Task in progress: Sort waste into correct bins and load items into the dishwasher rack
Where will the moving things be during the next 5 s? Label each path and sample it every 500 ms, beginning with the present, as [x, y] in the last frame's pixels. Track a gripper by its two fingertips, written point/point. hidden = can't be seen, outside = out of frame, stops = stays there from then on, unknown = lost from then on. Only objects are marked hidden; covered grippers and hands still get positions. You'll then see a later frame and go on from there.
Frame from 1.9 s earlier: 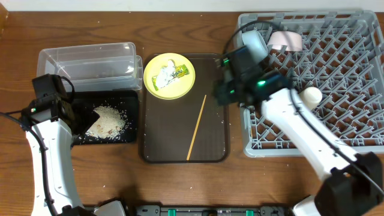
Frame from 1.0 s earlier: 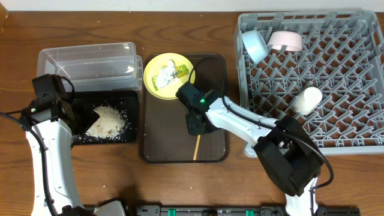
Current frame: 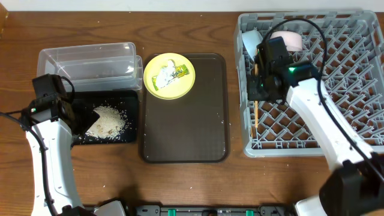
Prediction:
wooden chopstick: [256, 88] [255, 104] [255, 107] stops
crumpled white tissue: [166, 74] [166, 74] [166, 74] [160, 66] [154, 55] [148, 44] [122, 69] [117, 69] stops
green-yellow snack wrapper: [170, 77] [170, 77] [170, 77] [171, 77] [171, 78] [172, 78] [172, 78] [172, 78] [172, 78] [157, 74] [122, 69]
robot's left gripper: [71, 139]/[90, 119] [78, 132]/[98, 112] [123, 83]/[149, 81] [153, 71]/[176, 76] [162, 82]/[167, 83] [137, 59]/[143, 60] [110, 61]/[128, 60] [154, 70]/[173, 76] [160, 83]/[171, 87] [158, 70]/[160, 70] [105, 62]/[119, 61]
robot's right gripper: [256, 94]/[256, 94] [247, 97]/[266, 97] [273, 86]/[302, 90] [273, 90]/[302, 94] stops

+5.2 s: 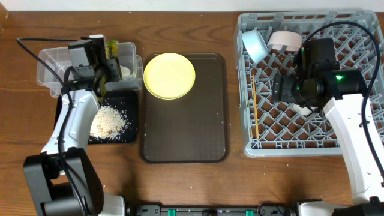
robot's left gripper: [98, 64]/[116, 62] [105, 57]/[115, 57] [112, 59]/[118, 59] [103, 53]/[116, 52] [109, 86]/[131, 83] [117, 127]/[139, 123] [112, 128]/[142, 129] stops
robot's right gripper: [273, 92]/[302, 96] [272, 88]/[302, 92] [272, 89]/[300, 93] [272, 90]/[300, 94] [269, 70]/[301, 73] [277, 80]/[309, 85] [285, 105]/[319, 110] [284, 139]/[317, 144] [284, 142]/[318, 147] [285, 142]/[318, 147] [286, 125]/[320, 130]

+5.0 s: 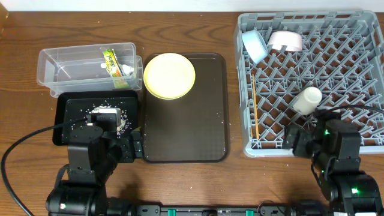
yellow plate: [169, 76] [169, 76] [169, 76] [169, 76] [169, 76] [169, 76] [169, 76] [187, 86] [226, 56] [261, 64] [286, 73]
robot's left gripper: [110, 129]/[141, 129] [109, 127]/[141, 128] [110, 126]/[141, 127] [107, 124]/[139, 124] [94, 128]/[122, 117] stops
robot's right gripper: [286, 125]/[320, 130] [267, 91]/[298, 88] [229, 77]/[256, 62] [209, 58]/[235, 41] [189, 71]/[210, 57] [183, 82]/[199, 76] [192, 80]/[196, 79] [210, 76]/[210, 76] [256, 45]/[256, 45] [313, 45]/[313, 45] [310, 61]/[310, 61]

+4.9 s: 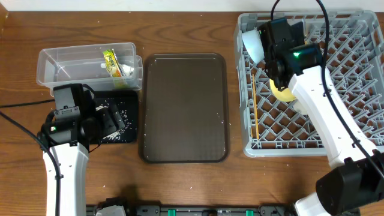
yellow plate: [289, 71] [273, 80] [270, 80] [276, 80] stops
robot's left gripper: [93, 130]/[120, 117] [93, 130]/[120, 117] [99, 112]/[124, 101] [116, 122]/[142, 117] [99, 132]/[131, 131] stops
robot's right gripper: [315, 59]/[315, 59] [272, 68]/[278, 66] [277, 63]/[310, 64] [288, 80]/[317, 84] [298, 112]/[333, 120] [299, 137]/[333, 147] [299, 138]/[333, 149] [293, 121]/[330, 121] [284, 122]/[317, 121] stops

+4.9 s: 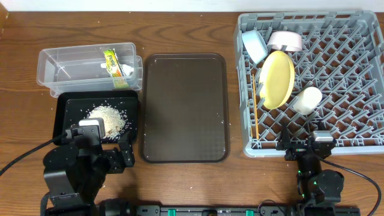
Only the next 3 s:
robot's left gripper: [97, 134]/[130, 133] [95, 135]/[129, 134] [107, 120]/[138, 121] [104, 123]/[134, 122] stops

